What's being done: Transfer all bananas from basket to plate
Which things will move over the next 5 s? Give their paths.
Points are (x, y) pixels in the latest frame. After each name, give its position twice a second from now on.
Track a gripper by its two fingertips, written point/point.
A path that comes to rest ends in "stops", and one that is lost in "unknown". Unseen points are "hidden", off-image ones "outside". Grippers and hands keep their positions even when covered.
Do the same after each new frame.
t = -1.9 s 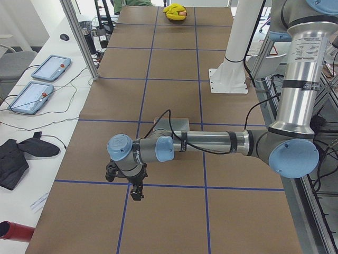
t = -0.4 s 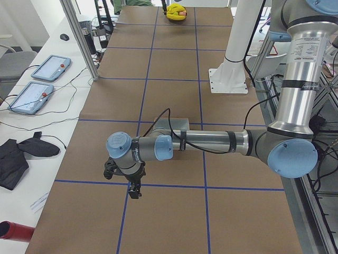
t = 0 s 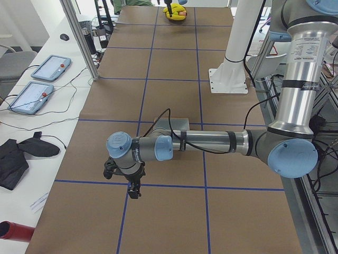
yellow banana: (176, 17) (176, 17) (176, 17) (176, 17) (176, 17) (176, 17) (176, 17) (175, 16) (173, 13) (171, 10) (164, 11)
robot's right gripper: (172, 16)/(170, 11) (178, 16)/(176, 10) (180, 17)/(178, 11) (181, 18)/(178, 12) (181, 21)/(179, 14) (181, 21)/(179, 14) (182, 20)/(179, 14) (181, 20)/(180, 15) (181, 19)/(180, 16) (179, 13)/(178, 10) (172, 10)/(171, 6)

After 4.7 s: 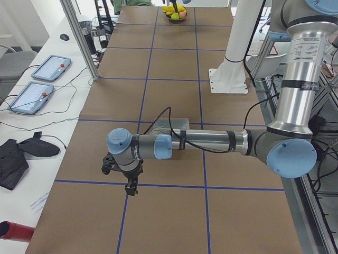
yellow banana: (171, 9) (161, 12) (152, 14) (152, 23) (154, 34) (156, 43) (158, 46) (160, 50) stops
robot's left gripper: (136, 192)/(141, 173) (132, 188)/(138, 170) (118, 185)/(127, 167) (112, 166)/(120, 150) (113, 133)/(120, 118) (128, 103)/(134, 90) (135, 80)/(139, 66) (139, 77)/(145, 64) (137, 73)/(138, 60) (141, 73)/(137, 60) (149, 66)/(145, 52)
robot's right gripper: (178, 12)/(177, 8) (169, 10)/(168, 6) (161, 16)/(159, 13) (157, 30)/(155, 27) (162, 40)/(159, 37) (168, 46)/(165, 43) (171, 52)/(168, 49) stops

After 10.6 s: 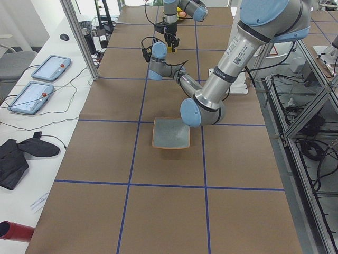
yellow banana: (162, 50) (162, 50) (162, 51) (160, 59) (158, 75) (156, 88) (156, 95) (155, 103) (146, 108) (137, 112) (138, 117)
robot's left gripper: (161, 52)/(158, 46) (161, 52)/(158, 46) (160, 54)/(157, 48) (154, 63)/(151, 57) (152, 80)/(149, 74) (152, 96)/(149, 90) (156, 109)/(152, 103) (151, 109)/(147, 103) (143, 107)/(141, 99) (130, 114)/(130, 106) (133, 121)/(133, 114)
robot's right gripper: (173, 52)/(170, 49) (175, 51)/(168, 46) (174, 48)/(167, 43) (167, 40)/(161, 35) (162, 33)/(158, 27) stops

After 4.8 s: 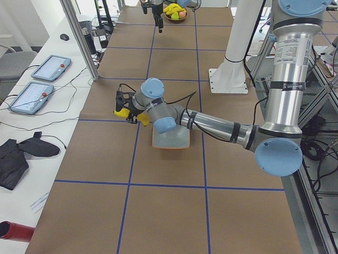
yellow banana: (132, 115) (147, 119) (159, 120) (166, 121) (170, 124) (173, 127) (167, 125) (164, 126) (165, 133) (167, 132) (168, 132)
robot's left gripper: (128, 119)/(128, 112) (143, 123)/(143, 116) (155, 126)/(154, 121) (160, 122)/(160, 119) (167, 130)/(167, 129) (167, 128)/(167, 128) (161, 126)/(162, 126) (157, 124)/(158, 124) (155, 124)/(156, 125) (152, 118)/(154, 118) (139, 108)/(142, 106)
robot's right gripper: (160, 32)/(157, 26) (161, 33)/(158, 26) (161, 32)/(158, 26) (161, 32)/(158, 26) (161, 27)/(159, 22) (160, 24)/(158, 19) (160, 24)/(159, 19) (160, 24)/(158, 19) (160, 25)/(158, 20) (159, 24)/(158, 19) (156, 18)/(155, 13)

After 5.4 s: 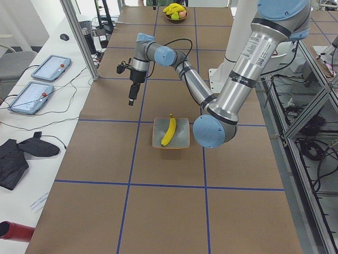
robot's left gripper: (131, 105)/(134, 100) (129, 104)/(133, 98) (133, 109)/(136, 101) (134, 114)/(138, 104) stops
robot's right gripper: (155, 9)/(153, 4) outside outside outside (173, 0)/outside (174, 1)/outside (175, 4)/(171, 3) (176, 6)/(172, 4) stops

